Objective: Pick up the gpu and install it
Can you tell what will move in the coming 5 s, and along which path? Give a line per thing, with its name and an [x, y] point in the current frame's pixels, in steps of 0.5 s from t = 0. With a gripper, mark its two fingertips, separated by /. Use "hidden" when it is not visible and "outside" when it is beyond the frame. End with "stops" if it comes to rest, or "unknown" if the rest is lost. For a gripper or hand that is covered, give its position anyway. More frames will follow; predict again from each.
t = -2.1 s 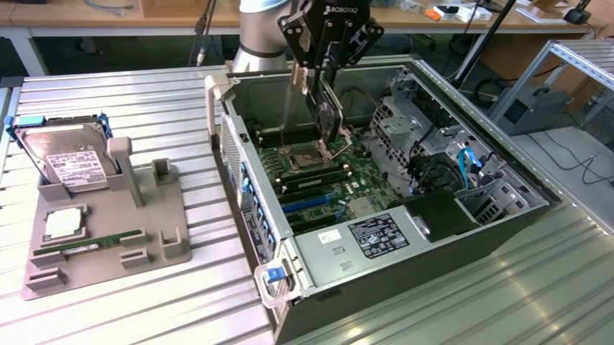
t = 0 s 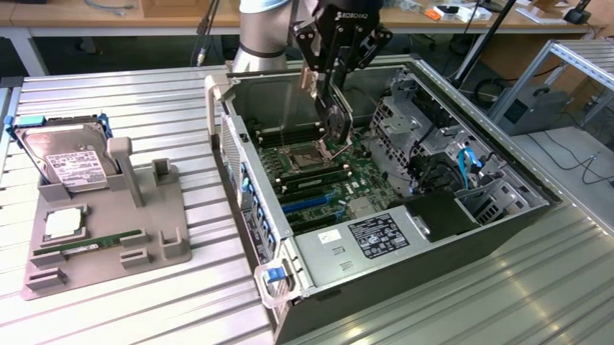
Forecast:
graphics card: [329, 104] [332, 105] [336, 106] [339, 107] [342, 108] [346, 109] [349, 109] [353, 110] [358, 111] [363, 111] [366, 112]
black two-finger gripper: [321, 103]/[330, 102] [324, 103]/[333, 103] [327, 104]/[336, 103] [330, 105]/[339, 104] [334, 106]/[342, 105] [337, 107]/[346, 106] [340, 107]/[349, 106] [345, 108]/[353, 107] [350, 109]/[358, 108] [355, 109]/[363, 108] [357, 110]/[366, 109]

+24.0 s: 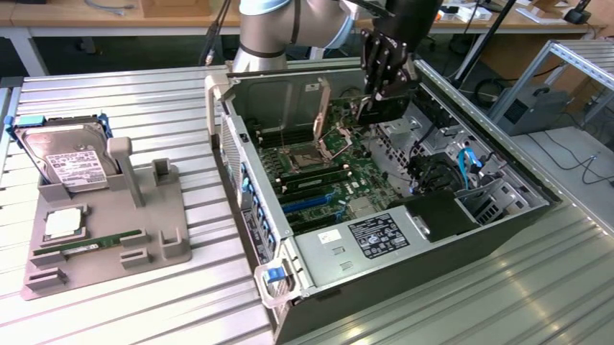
graphics card: [362, 112] [362, 114] [362, 116] [362, 118] [362, 120] [362, 121] [362, 124] [362, 127] [362, 129] stops
black two-finger gripper: [379, 110]/[376, 105] [379, 112]/[376, 107] [379, 114]/[376, 109] [379, 116]/[376, 111] [379, 118]/[376, 113] [379, 119]/[376, 115] [379, 121]/[376, 117] [379, 124]/[376, 119] [379, 126]/[376, 121] stops

